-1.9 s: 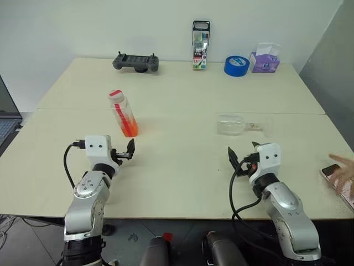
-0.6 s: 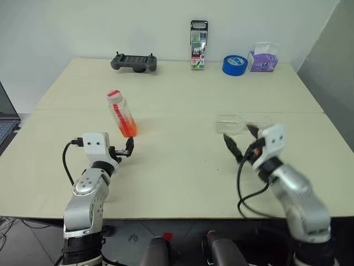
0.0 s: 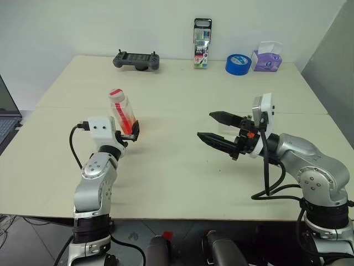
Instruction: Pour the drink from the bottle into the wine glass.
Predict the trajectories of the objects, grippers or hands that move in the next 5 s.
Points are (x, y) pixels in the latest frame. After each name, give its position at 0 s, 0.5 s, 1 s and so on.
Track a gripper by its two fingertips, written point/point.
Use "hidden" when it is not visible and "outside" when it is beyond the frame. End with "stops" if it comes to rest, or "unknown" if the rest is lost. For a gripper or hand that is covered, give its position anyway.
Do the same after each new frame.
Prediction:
clear bottle with orange drink: (124, 115) (124, 115) (124, 115) (124, 115) (124, 115) (122, 115) (134, 117) (174, 129) (181, 131) (182, 131) (190, 137)
white bottle cap with red stripe: (116, 95) (116, 95) (116, 95) (116, 95) (116, 95) (114, 95) (129, 96) (173, 107) (180, 109) (182, 109) (190, 112)
left gripper: (110, 120)/(137, 120) (107, 111)/(134, 111) (105, 104)/(133, 103) (107, 102)/(132, 102) (112, 104)/(129, 103) (111, 104)/(128, 103) (126, 105)/(142, 107) (176, 115)/(184, 125) (185, 117)/(191, 127) (185, 117)/(192, 127) (196, 120)/(202, 134)
right gripper: (197, 134)/(209, 114) (199, 131)/(212, 114) (197, 130)/(212, 112) (197, 129)/(212, 112) (197, 128)/(212, 111) (195, 128)/(211, 111) (190, 126)/(206, 109) (173, 120)/(190, 102) (164, 113)/(183, 96) (169, 111)/(181, 100) (186, 124)/(190, 105)

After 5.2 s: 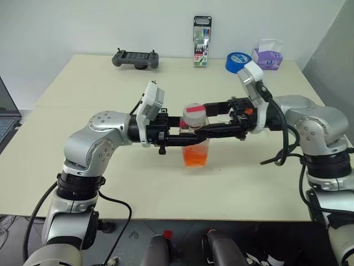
clear bottle with orange drink: (195, 140) (190, 133) (191, 132) (190, 133) (189, 134) (189, 136) (188, 132) (189, 131) (191, 133) stops
white bottle cap with red stripe: (195, 114) (189, 109) (190, 109) (189, 110) (189, 110) (188, 111) (188, 108) (189, 107) (191, 110) stops
left gripper: (201, 122)/(207, 138) (196, 117)/(201, 131) (195, 117)/(201, 130) (195, 117)/(200, 131) (194, 118)/(200, 132) (194, 119)/(200, 132) (194, 116)/(199, 129) (194, 115)/(200, 129) (197, 118)/(203, 131) stops
right gripper: (194, 131)/(195, 107) (193, 122)/(205, 100) (180, 113)/(200, 94) (184, 118)/(199, 97) (200, 122)/(209, 100) (216, 126)/(218, 104) (186, 120)/(199, 100) (178, 114)/(191, 98) (192, 120)/(197, 104) (204, 130)/(206, 108) (188, 125)/(204, 102)

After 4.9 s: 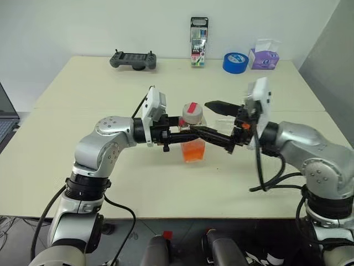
white bottle cap with red stripe: (192, 112) (192, 109) (192, 109) (192, 109) (192, 108) (192, 109) (192, 108) (191, 109) (191, 109) (191, 109) (215, 70)
right gripper: (190, 127)/(205, 104) (181, 113)/(199, 93) (192, 116)/(209, 95) (179, 121)/(195, 97) (183, 115)/(199, 93) (183, 121)/(200, 99) (182, 111)/(199, 91) (188, 117)/(204, 95) (185, 114)/(198, 97) (183, 110)/(191, 98) (209, 67)/(219, 61)

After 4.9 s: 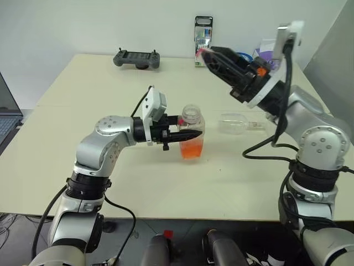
clear bottle with orange drink: (191, 132) (190, 134) (192, 132) (191, 132) (149, 98) (123, 96) (119, 107) (116, 108) (117, 108) (119, 108) (115, 110)
white bottle cap with red stripe: (206, 57) (249, 124) (247, 159) (247, 159) (248, 159) (248, 158) (248, 158) (248, 158) (248, 158) (248, 158) (246, 157)
left gripper: (197, 119)/(202, 132) (196, 120)/(201, 134) (199, 118)/(204, 132) (197, 118)/(202, 131) (145, 88)/(159, 92) (112, 87)/(128, 86) (107, 98)/(124, 97) (106, 109)/(130, 110) (104, 121)/(130, 123) (148, 126)/(165, 141) (171, 126)/(184, 146)
right gripper: (201, 53)/(211, 47) (242, 122)/(254, 117) (237, 151)/(252, 150) (237, 144)/(259, 136) (212, 127)/(227, 106) (200, 120)/(212, 93) (198, 118)/(210, 94) (197, 116)/(211, 91) (199, 121)/(213, 99) (232, 139)/(247, 117) (247, 139)/(257, 116)

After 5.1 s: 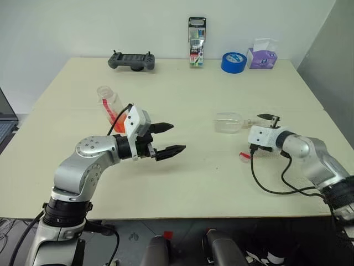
clear bottle with orange drink: (114, 110) (116, 109) (116, 109) (106, 112) (117, 110) (121, 112) (120, 113) (114, 114) stops
clear wine glass: (240, 123) (242, 124) (242, 125) (187, 99) (172, 98) (178, 113) (184, 118) (177, 112) stops
left gripper: (174, 126)/(186, 146) (173, 126)/(185, 145) (172, 127)/(185, 146) (142, 141)/(160, 157) (127, 153)/(149, 166) (123, 158)/(145, 171) (121, 157)/(143, 170) (118, 152)/(141, 165) (116, 149)/(139, 161) (108, 140)/(131, 150) (100, 132)/(124, 140)
right gripper: (249, 139)/(257, 115) (247, 135)/(253, 109) (249, 129)/(252, 121) (190, 113)/(197, 107) (172, 116)/(179, 110) (176, 127)/(184, 122) (180, 129)/(189, 126) (173, 124)/(182, 120) (176, 127)/(186, 121) (186, 132)/(198, 121) (197, 137)/(211, 121)

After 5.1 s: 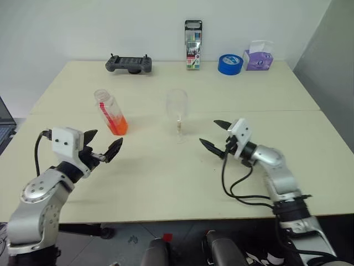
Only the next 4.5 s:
clear bottle with orange drink: (112, 112) (113, 111) (115, 111) (116, 110) (117, 110) (121, 104) (140, 80) (152, 81) (155, 79) (158, 76)
left gripper: (98, 130)/(123, 138) (93, 124)/(118, 128) (98, 118)/(122, 122) (104, 113)/(128, 116) (108, 112)/(129, 114) (114, 107)/(130, 109) (132, 81)/(147, 89) (148, 74)/(157, 88) (152, 69)/(155, 85) (155, 65)/(155, 82)
right gripper: (199, 139)/(213, 121) (198, 155)/(207, 127) (199, 164)/(206, 135) (200, 160)/(209, 132) (200, 156)/(210, 129) (200, 148)/(212, 122) (200, 126)/(216, 105) (198, 115)/(216, 96) (197, 114)/(215, 94) (196, 113)/(215, 93)

